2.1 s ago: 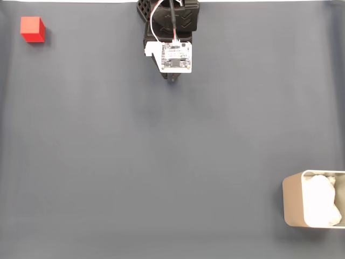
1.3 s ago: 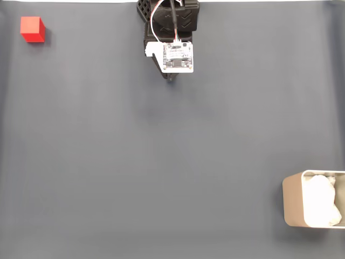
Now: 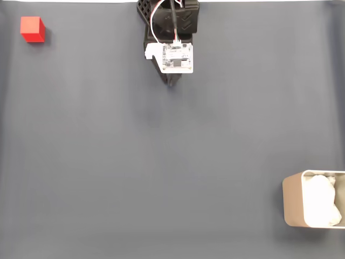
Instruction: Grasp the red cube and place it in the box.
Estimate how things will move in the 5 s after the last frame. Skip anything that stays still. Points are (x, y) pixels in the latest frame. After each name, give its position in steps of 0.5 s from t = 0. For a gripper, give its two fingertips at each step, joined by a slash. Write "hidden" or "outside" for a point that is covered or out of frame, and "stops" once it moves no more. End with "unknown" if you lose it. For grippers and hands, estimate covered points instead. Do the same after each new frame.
black robot gripper: (167, 84)/(170, 86) (144, 84)/(149, 87) (121, 84)/(128, 87) (82, 69)/(88, 74) (60, 55)/(64, 61) (35, 33)/(38, 40) (23, 14)/(24, 22) outside outside (20, 0)/(17, 12) (22, 0)/(16, 23)

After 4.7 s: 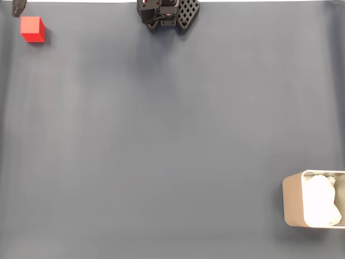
black robot gripper: (20, 0)/(16, 17) (23, 0)/(17, 27) (25, 3)/(17, 32) (26, 6)/(16, 37) (28, 10)/(17, 41) (32, 14)/(22, 43) (34, 19)/(24, 45) (35, 22)/(25, 49) (35, 24)/(26, 52) stops

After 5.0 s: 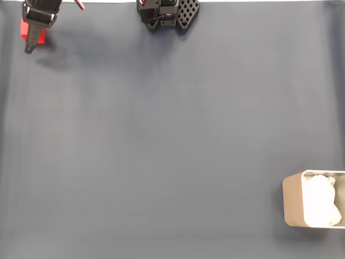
red cube: (33, 30) (33, 30) (33, 30) (33, 32) (34, 42) (37, 62) (51, 87) (78, 116) (118, 143) (181, 162) (226, 179)
black robot gripper: (36, 25)/(27, 53) (36, 25)/(29, 47) (36, 25)/(29, 43) (35, 27)/(29, 45) (34, 36)/(32, 55) (35, 57)/(39, 75) (44, 82)/(56, 101) (69, 110)/(90, 128) (106, 139)/(134, 152) (166, 163)/(196, 167) (211, 182)/(242, 180)

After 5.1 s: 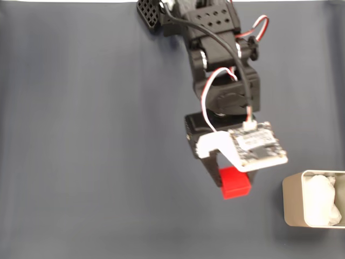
red cube: (234, 182) (271, 193) (294, 193) (312, 198) (326, 199) (333, 198) (334, 198) (336, 196) (310, 193) (309, 194) hidden
black robot gripper: (220, 186)/(251, 183) (257, 200)/(287, 191) (281, 202)/(310, 190) (299, 207)/(327, 193) (314, 209)/(339, 193) (323, 208)/(344, 192) (324, 208)/(344, 192) (327, 206)/(344, 190) (332, 207)/(344, 182) (332, 207)/(344, 181) (301, 219)/(313, 203)

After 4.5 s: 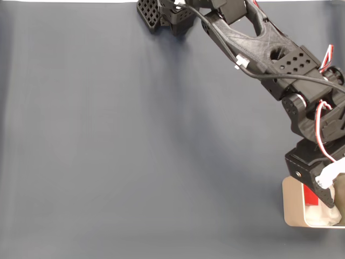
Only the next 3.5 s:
black robot gripper: (332, 207)/(344, 181) (301, 219)/(313, 203) (271, 230)/(280, 224) (195, 230)/(203, 231) (168, 121)/(175, 121) (165, 86)/(171, 88) (165, 81)/(170, 84) (164, 79)/(170, 81)

